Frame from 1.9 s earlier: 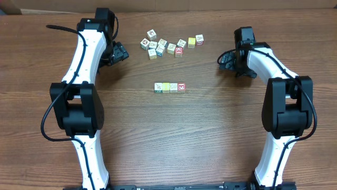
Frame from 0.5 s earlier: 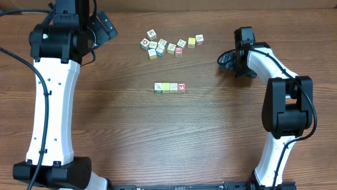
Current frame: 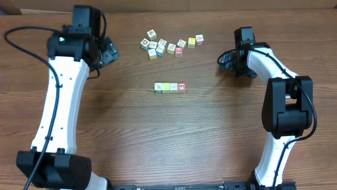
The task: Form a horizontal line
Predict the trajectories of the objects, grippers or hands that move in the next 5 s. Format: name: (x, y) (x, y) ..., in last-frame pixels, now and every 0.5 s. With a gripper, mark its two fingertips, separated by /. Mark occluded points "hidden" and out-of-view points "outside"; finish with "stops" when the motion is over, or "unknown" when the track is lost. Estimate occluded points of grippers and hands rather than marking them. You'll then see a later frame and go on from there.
robot's left gripper: (84, 70)/(110, 56) (100, 93)/(122, 81) (100, 106)/(120, 93) (97, 115)/(116, 102) (92, 125)/(112, 112) (91, 132)/(110, 118) (86, 128)/(108, 116) (84, 119)/(109, 112) (83, 113)/(111, 109) stops

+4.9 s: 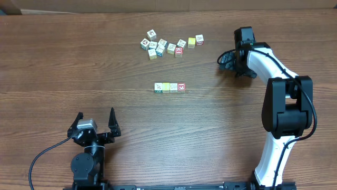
robot's right gripper: (225, 65)/(247, 71) (225, 65)/(247, 71) (226, 65)/(247, 71) (225, 65)/(247, 71) (225, 65)/(247, 71) (222, 65)/(244, 70) (209, 44)/(235, 48) (233, 23)/(265, 29) (261, 39)/(297, 45) (267, 95)/(302, 101) (257, 118)/(288, 124)

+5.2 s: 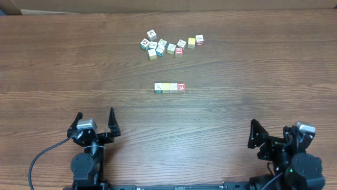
robot's right gripper: (255, 121)/(283, 126) (245, 108)/(272, 109) (242, 104)/(270, 99) (239, 107)/(266, 104) stops

